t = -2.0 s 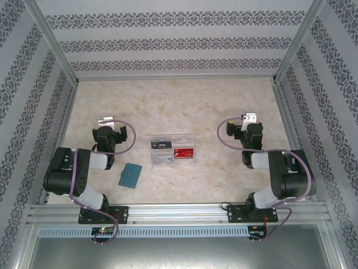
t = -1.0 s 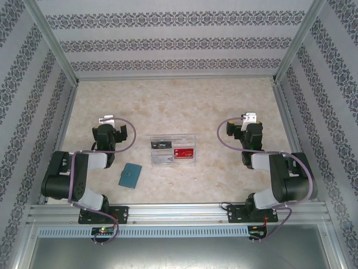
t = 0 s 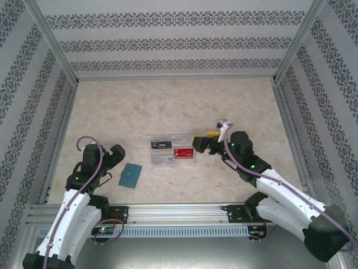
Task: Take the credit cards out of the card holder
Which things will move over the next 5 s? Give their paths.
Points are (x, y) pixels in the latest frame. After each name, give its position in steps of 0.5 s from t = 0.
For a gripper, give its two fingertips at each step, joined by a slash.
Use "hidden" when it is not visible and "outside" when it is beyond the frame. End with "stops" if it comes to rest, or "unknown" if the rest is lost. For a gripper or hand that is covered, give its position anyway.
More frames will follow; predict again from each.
teal card holder: (130, 175) (130, 175) (130, 175) (130, 175) (130, 175) (130, 175) (130, 175) (130, 175) (130, 175) (141, 175) (150, 176)
clear acrylic stand with cards: (173, 150) (173, 150) (172, 148) (170, 144) (169, 141) (167, 138) (166, 135) stops
robot's left gripper: (103, 161)/(116, 148) (114, 171)/(126, 159) (114, 171)/(126, 159) (113, 170)/(125, 158) (113, 170)/(125, 158) (114, 170)/(126, 158) (116, 171)/(128, 160) (116, 171)/(128, 160) (117, 172)/(129, 161) (125, 174)/(137, 165) (142, 168)/(158, 164)
robot's right gripper: (192, 136)/(206, 133) (161, 175)/(176, 166) (152, 175)/(168, 168) (152, 165)/(168, 160) (146, 162)/(162, 157) (140, 155)/(156, 150) (138, 151)/(154, 144) (137, 149)/(153, 143) (137, 152)/(153, 144) (164, 156)/(181, 148) (183, 160)/(200, 153)

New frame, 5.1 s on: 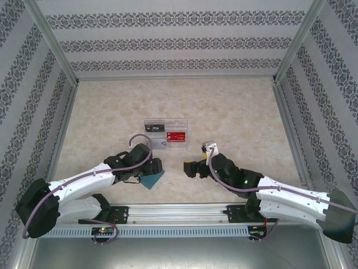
teal card holder: (152, 176) (152, 176) (150, 175) (159, 172) (171, 165) (174, 162) (175, 162) (174, 166) (175, 165) stops
robot's left gripper: (141, 166)/(157, 162) (144, 170)/(154, 171) (147, 169)/(148, 169) (156, 165)/(156, 165) (170, 161)/(170, 161) (170, 160)/(170, 160) (161, 158)/(162, 158) (164, 161)/(165, 161) (165, 161)/(165, 161) (162, 159)/(163, 159) (156, 160)/(156, 160)
robot's right gripper: (185, 161)/(202, 155) (186, 163)/(203, 157) (185, 163)/(203, 157) (182, 165)/(199, 159) (178, 166)/(187, 164) (177, 163)/(178, 163) (178, 162)/(180, 162) (173, 169)/(183, 167) (171, 165)/(183, 162) (186, 163)/(193, 162) (190, 163)/(191, 163)

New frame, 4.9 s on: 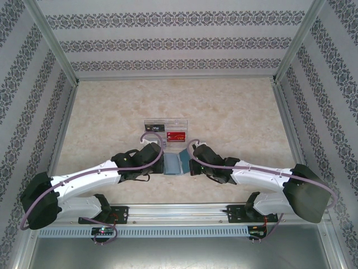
robot's left gripper: (159, 160)/(160, 160) (148, 160)/(160, 158) (160, 163)/(169, 161) (161, 167)/(170, 165) (165, 166)/(173, 164) (174, 164)/(181, 163) (176, 162)/(183, 161) (158, 158)/(160, 158) (161, 162)/(161, 162) stops
robot's right gripper: (190, 163)/(191, 163) (188, 167)/(188, 167) (188, 164)/(188, 164) (187, 164)/(188, 164) (186, 165)/(187, 164) (184, 166)/(185, 166) (188, 165)/(193, 165) (186, 158)/(191, 157) (170, 162)/(173, 161) (171, 165)/(174, 165) (172, 165)/(175, 165)

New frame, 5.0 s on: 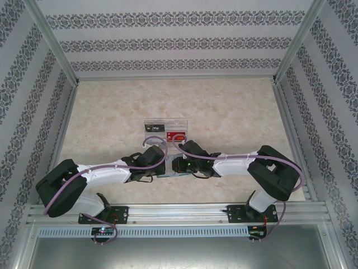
white credit card: (168, 165) (168, 165) (171, 165) (172, 161) (172, 155) (171, 149) hidden hidden hidden hidden hidden
robot's left gripper: (161, 163)/(162, 163) (162, 163)/(162, 163) (160, 163)/(160, 163) (159, 163)/(160, 163) (154, 161)/(155, 160) (131, 153)/(149, 147) (113, 158)/(131, 150) (109, 160)/(128, 152) stops
robot's right gripper: (172, 165)/(175, 165) (173, 164)/(173, 164) (176, 165)/(176, 165) (184, 163)/(184, 163) (186, 158)/(187, 158) (176, 152)/(176, 152) (164, 142)/(165, 142) (159, 142)/(159, 142) (157, 143)/(157, 142) (157, 143)/(158, 142) (158, 139)/(158, 134)

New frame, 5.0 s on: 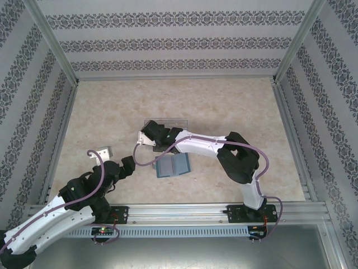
robot's left gripper: (108, 162)/(127, 154) (108, 162)/(127, 154) (108, 162)/(127, 155) (109, 163)/(127, 155) (111, 164)/(130, 157) (132, 161)/(146, 157) (150, 162)/(159, 160) (157, 163)/(165, 161) (157, 165)/(163, 164) (158, 166)/(165, 165) (160, 165)/(168, 164)
robot's right gripper: (158, 139)/(158, 134) (156, 143)/(158, 133) (159, 143)/(160, 135) (159, 137)/(161, 129) (166, 129)/(169, 124) (187, 135)/(187, 135) (191, 157)/(191, 157) (189, 161)/(189, 161) stops

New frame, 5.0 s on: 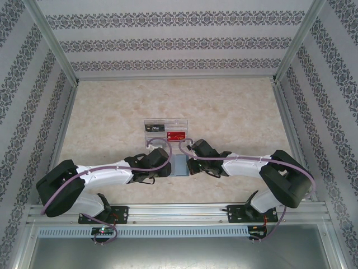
robot's left gripper: (160, 165)/(168, 164) (160, 166)/(176, 165) (164, 161)/(181, 160) (156, 158)/(166, 157) (157, 161)/(160, 160) (157, 163)/(158, 163) stops
robot's right gripper: (189, 164)/(189, 164) (188, 164)/(188, 164) (188, 164)/(188, 164) (182, 160)/(183, 160) (171, 160)/(172, 160) (168, 164)/(170, 164) (168, 163)/(171, 163) (170, 164)/(172, 164) (171, 163)/(171, 163) (175, 163)/(176, 163) (174, 163)/(175, 163)

